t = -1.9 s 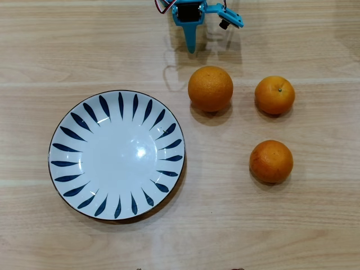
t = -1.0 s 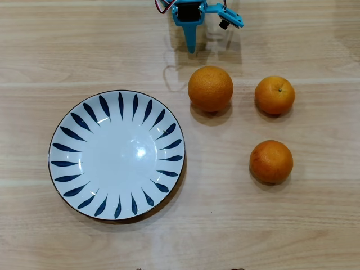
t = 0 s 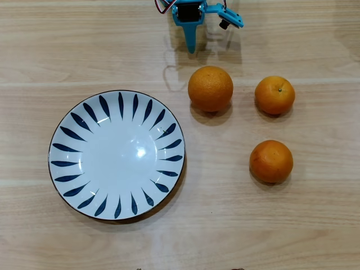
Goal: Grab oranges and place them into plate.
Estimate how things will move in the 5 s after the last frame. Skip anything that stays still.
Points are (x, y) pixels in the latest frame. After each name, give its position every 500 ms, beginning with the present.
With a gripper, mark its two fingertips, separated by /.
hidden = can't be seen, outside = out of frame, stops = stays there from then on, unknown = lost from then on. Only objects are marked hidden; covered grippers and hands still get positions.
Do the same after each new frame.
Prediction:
gripper: (191, 53)/(191, 53) (191, 53)/(191, 53) (191, 53)/(191, 53) (197, 39)/(197, 39) (221, 39)/(221, 39) (224, 45)/(226, 60) (225, 43)/(217, 65) (234, 54)/(211, 77) (233, 71)/(209, 92) (223, 79)/(198, 98) (222, 80)/(202, 95)

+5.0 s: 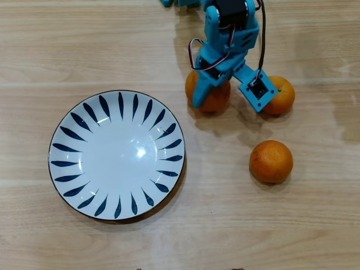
large orange: (208, 90) (175, 105) (125, 129) (89, 134) (83, 154) (82, 151) (78, 154) stops
small dark orange: (271, 161) (271, 161) (271, 161) (271, 161) (271, 161) (271, 161) (271, 161) (270, 162) (270, 164) (270, 165) (211, 142)
gripper: (222, 80)/(202, 95) (194, 102)/(169, 115) (145, 130)/(117, 138) (142, 136)/(106, 146) (188, 135)/(174, 140) (272, 124)/(260, 130) (288, 143)/(264, 152) (298, 159)/(269, 169) (293, 162)/(265, 171) (292, 162)/(270, 170) (257, 155)/(233, 163)

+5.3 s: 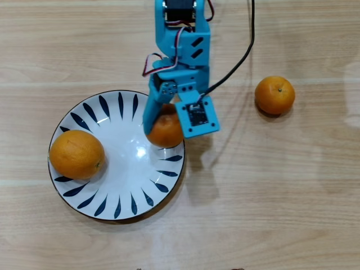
small dark orange: (166, 125) (144, 125) (129, 135) (141, 126) (147, 123) stops
small orange with green stem: (274, 95) (274, 95) (274, 95) (274, 95) (274, 95) (274, 95) (271, 100) (264, 108) (258, 116) (187, 131) (152, 151)
gripper: (191, 134)/(166, 137) (164, 118)/(133, 121) (179, 116)/(158, 119) (239, 80)/(228, 85) (294, 42)/(284, 48) (304, 70)/(280, 85) (288, 89)/(264, 102) (284, 92)/(263, 102) (278, 112)/(257, 124) (186, 130)/(162, 137) (161, 154)/(137, 160)

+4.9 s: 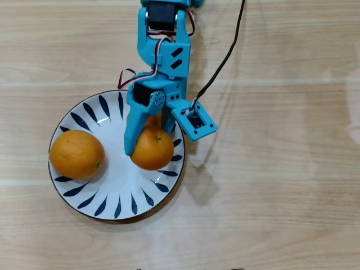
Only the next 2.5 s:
small orange with green stem: (152, 148) (150, 157) (146, 167) (144, 178) (151, 171) (151, 171)
gripper: (161, 149)/(138, 156) (160, 159)/(135, 166) (159, 159)/(133, 164) (162, 158)/(126, 164) (193, 103)/(192, 104) (200, 61)/(200, 61)

